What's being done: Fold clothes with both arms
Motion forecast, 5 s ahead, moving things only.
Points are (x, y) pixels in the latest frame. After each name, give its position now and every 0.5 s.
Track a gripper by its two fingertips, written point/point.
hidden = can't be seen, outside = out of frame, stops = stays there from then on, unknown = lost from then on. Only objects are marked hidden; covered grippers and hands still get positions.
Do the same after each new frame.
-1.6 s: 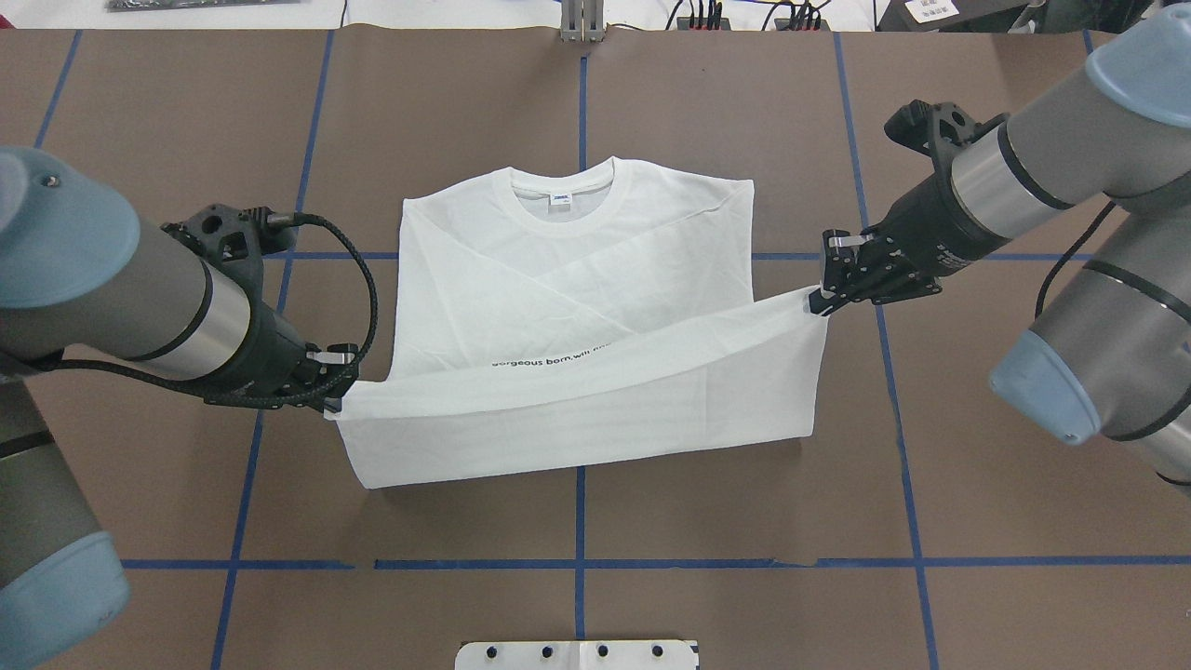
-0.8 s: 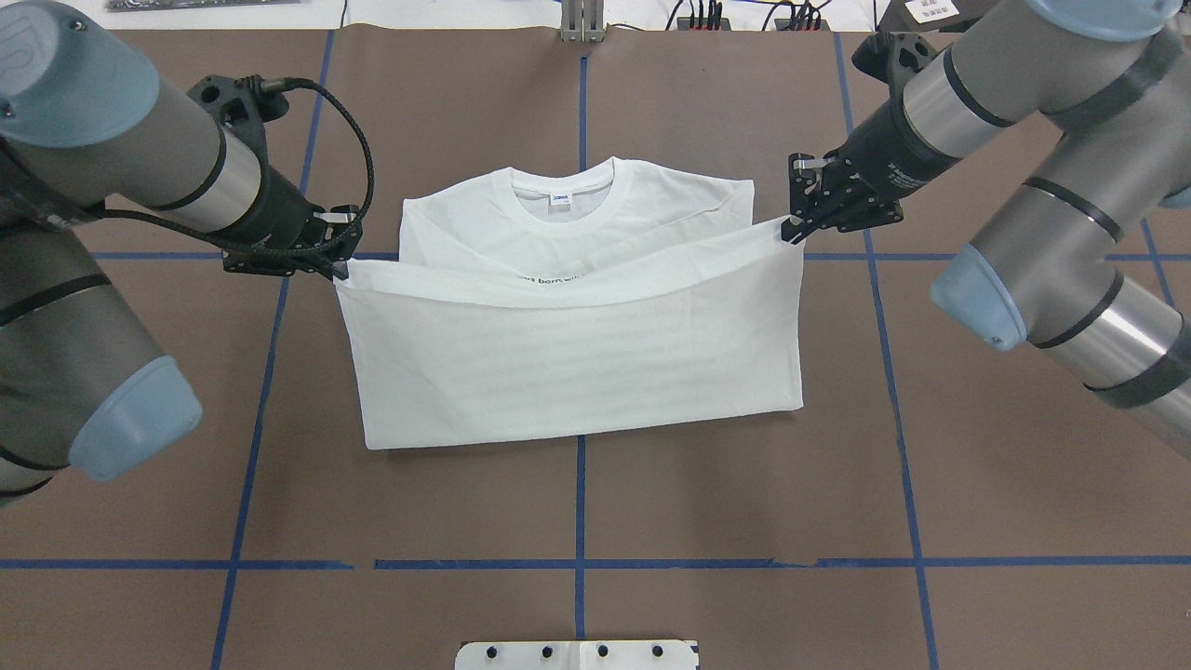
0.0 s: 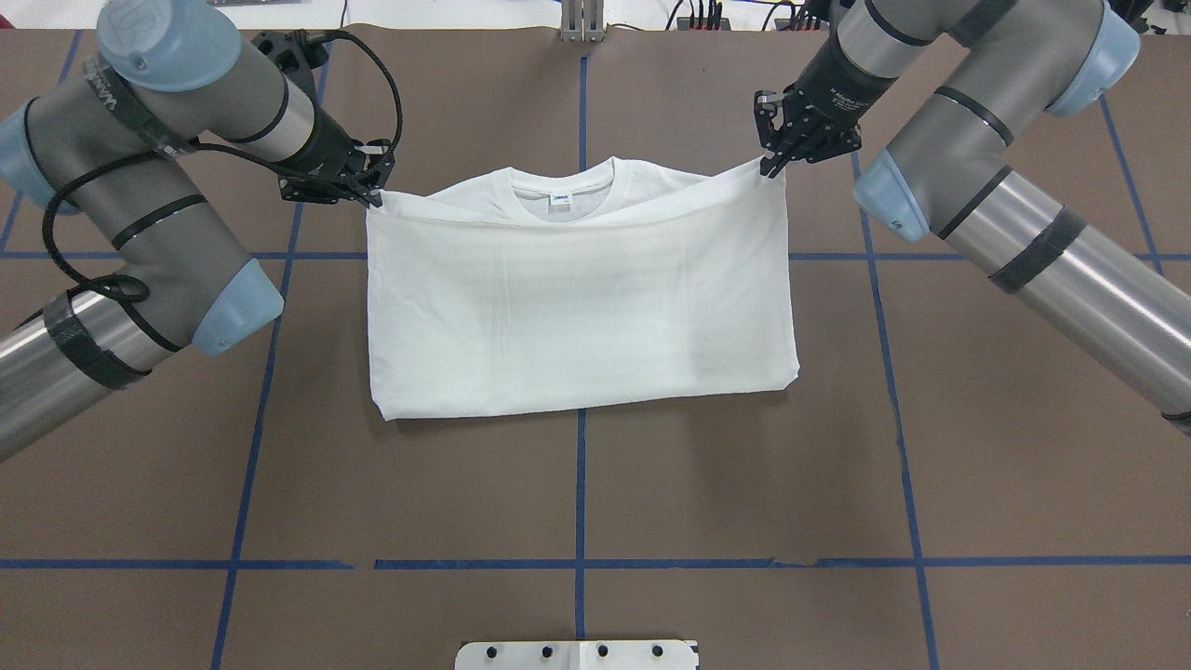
robot's left gripper: (373, 201)/(375, 201) (372, 195)/(374, 194) (373, 193)/(375, 193) (377, 192)/(379, 191) (369, 193)/(389, 186) (344, 192)/(404, 172) (346, 188)/(406, 168) stops
robot's right gripper: (763, 171)/(765, 172) (757, 164)/(759, 165) (753, 162)/(755, 162) (748, 166)/(750, 167) (741, 169)/(763, 175) (729, 172)/(793, 189) (740, 275)/(805, 289) (743, 330)/(808, 342) (739, 356)/(804, 366) (736, 364)/(796, 372) (743, 364)/(785, 370)

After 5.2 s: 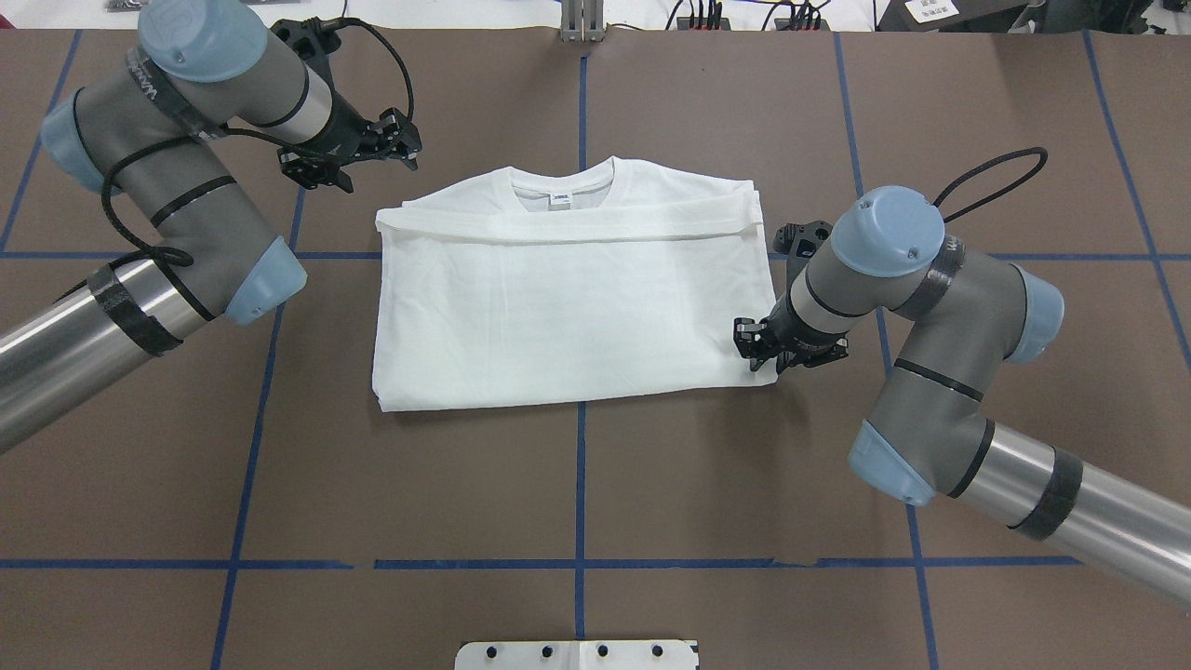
white t-shirt: (577, 289) (583, 290) (617, 305) (682, 358) (710, 396) (723, 428) (737, 461) stops
robot's left gripper: (353, 185)/(412, 166) (355, 186)/(411, 167) (359, 185)/(413, 165) (362, 183)/(426, 160) (387, 200)/(452, 177) (401, 216)/(466, 196) (439, 308)/(504, 287) (485, 432)/(548, 405) (493, 454)/(547, 428) (496, 450)/(538, 430) (515, 433)/(520, 431)
robot's right gripper: (748, 364)/(779, 368) (774, 357)/(776, 358) (836, 373)/(838, 373) (875, 471)/(878, 471) (873, 628)/(875, 628) outside (778, 542)/(854, 553) (770, 423)/(845, 444) (770, 411)/(845, 432) stops

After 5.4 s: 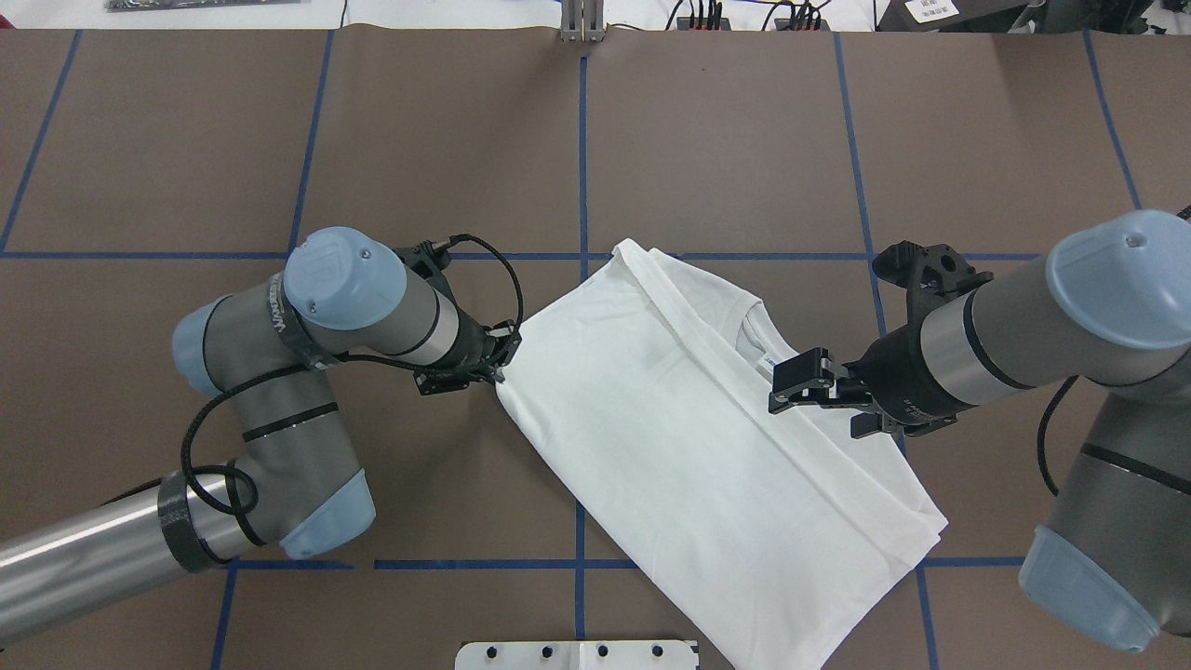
white t-shirt: (717, 456) (672, 407) (628, 359) (593, 320) (583, 306) stops
robot's left gripper: (498, 379)/(499, 378) (454, 296)/(456, 295) (457, 203)/(458, 202) (474, 144)/(475, 144) (480, 122)/(485, 121) (442, 115)/(498, 99) (400, 149)/(460, 137) (359, 195)/(422, 185) (362, 231)/(429, 221) (357, 240)/(424, 230) (361, 250)/(428, 240)
robot's right gripper: (772, 405)/(847, 428) (762, 375)/(837, 398) (772, 343)/(846, 368) (776, 336)/(849, 361) (776, 336)/(848, 360) (759, 330)/(832, 350) (716, 333)/(789, 345) (651, 362)/(725, 357) (614, 419)/(684, 398) (619, 443)/(684, 417) (623, 448)/(687, 420)

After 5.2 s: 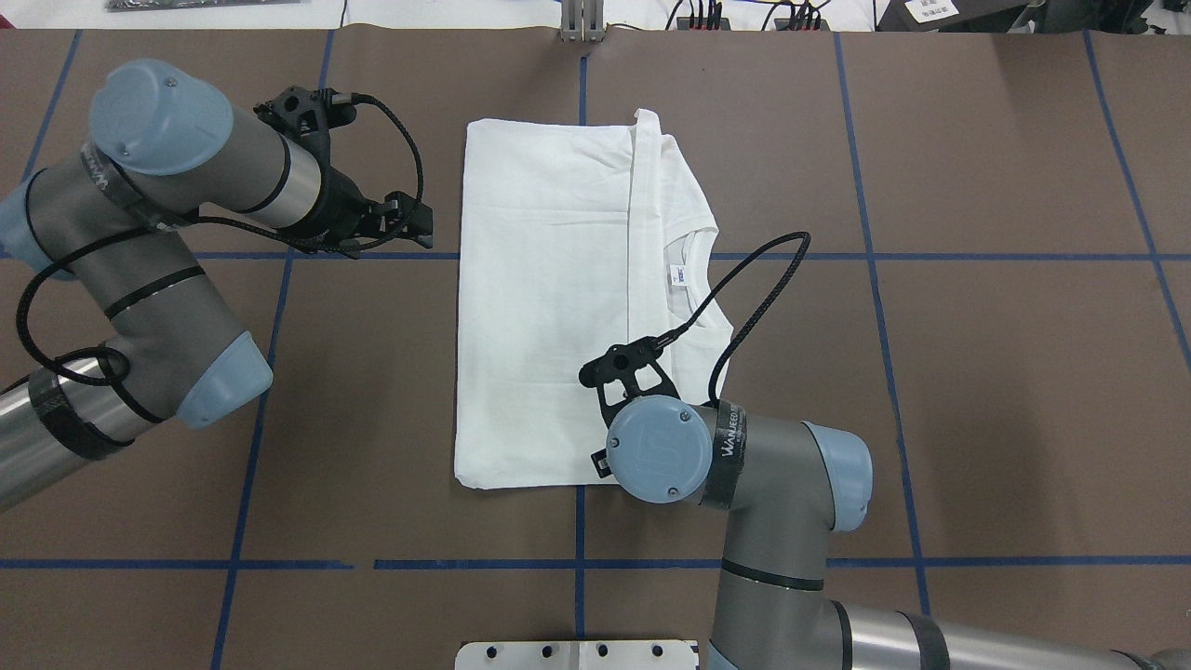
robot's right gripper: (623, 451)/(687, 422) (628, 457)/(691, 427) (642, 448)/(704, 417) (663, 436)/(725, 404) (682, 435)/(744, 403) (736, 434)/(802, 403) (688, 385)/(757, 357) (627, 345)/(692, 320) (619, 332)/(676, 310) (633, 319)/(657, 311) (629, 318)/(653, 309)

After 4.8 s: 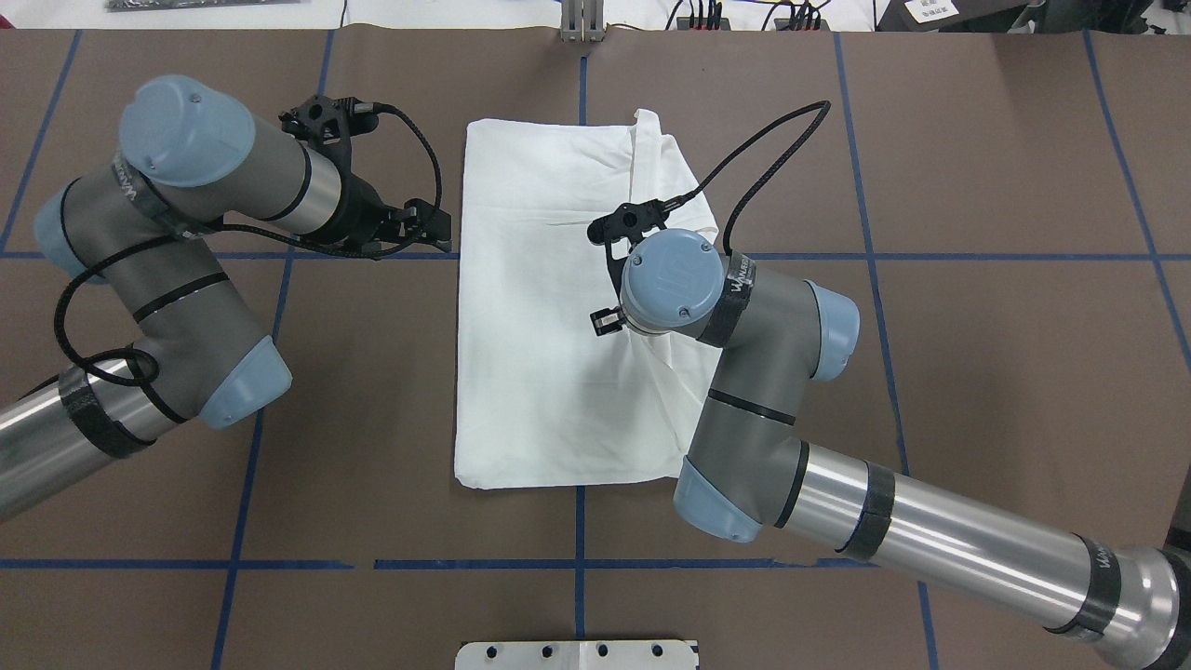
robot's left gripper: (383, 251)/(447, 245) (382, 252)/(446, 245) (382, 252)/(446, 245) (384, 251)/(448, 244) (386, 251)/(450, 244) (386, 251)/(451, 243) (387, 251)/(451, 243) (389, 249)/(454, 241) (392, 250)/(457, 242) (422, 342)/(488, 320) (450, 477)/(513, 440)
robot's right gripper: (630, 318)/(655, 309) (629, 319)/(653, 311) (631, 323)/(648, 317) (639, 321)/(641, 321) (668, 327)/(669, 327) (689, 326)/(691, 325) (707, 320)/(708, 319) (712, 324)/(721, 321) (673, 325)/(733, 306) (679, 344)/(748, 329) (676, 356)/(748, 349)

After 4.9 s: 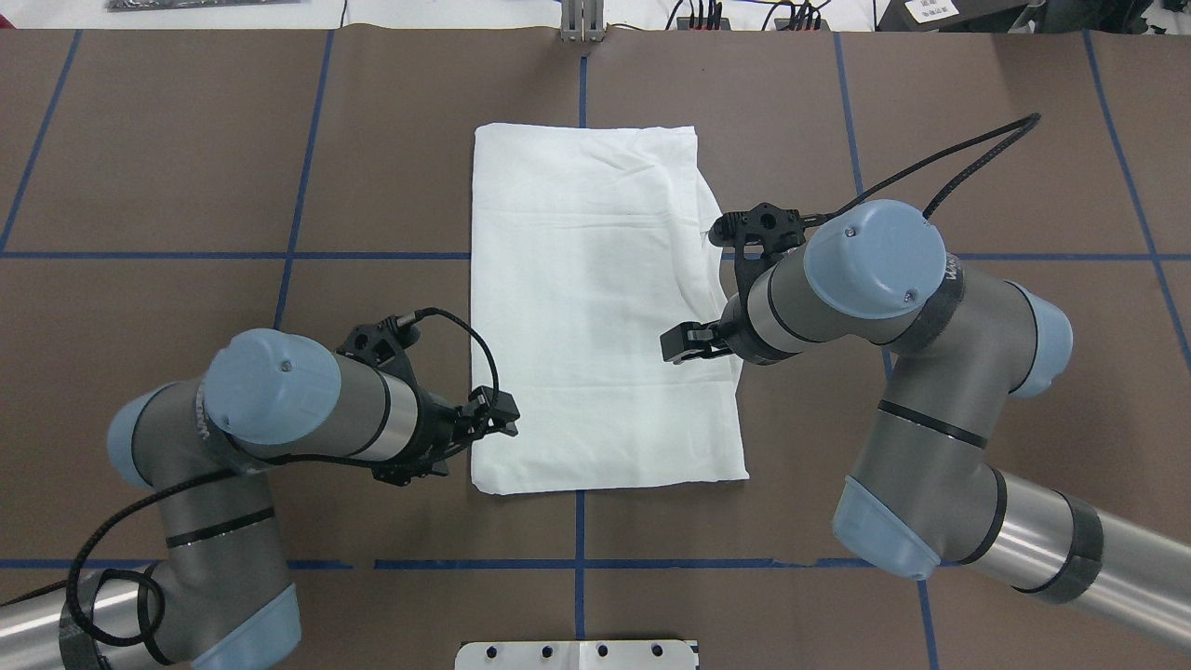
robot's left gripper: (447, 455)/(510, 421) (451, 498)/(514, 459) (450, 473)/(512, 433) (449, 467)/(511, 426) (448, 462)/(511, 421) (449, 460)/(511, 419) (450, 458)/(512, 418) (451, 458)/(513, 417) (451, 458)/(513, 417) (452, 458)/(514, 417) (454, 471)/(516, 429)
robot's right gripper: (677, 355)/(748, 348) (673, 372)/(745, 376) (666, 413)/(731, 448) (675, 458)/(736, 499) (673, 467)/(734, 507) (667, 457)/(728, 497) (668, 451)/(727, 492) (670, 452)/(728, 491) (676, 460)/(703, 479) (675, 459)/(678, 462) (665, 444)/(669, 447)

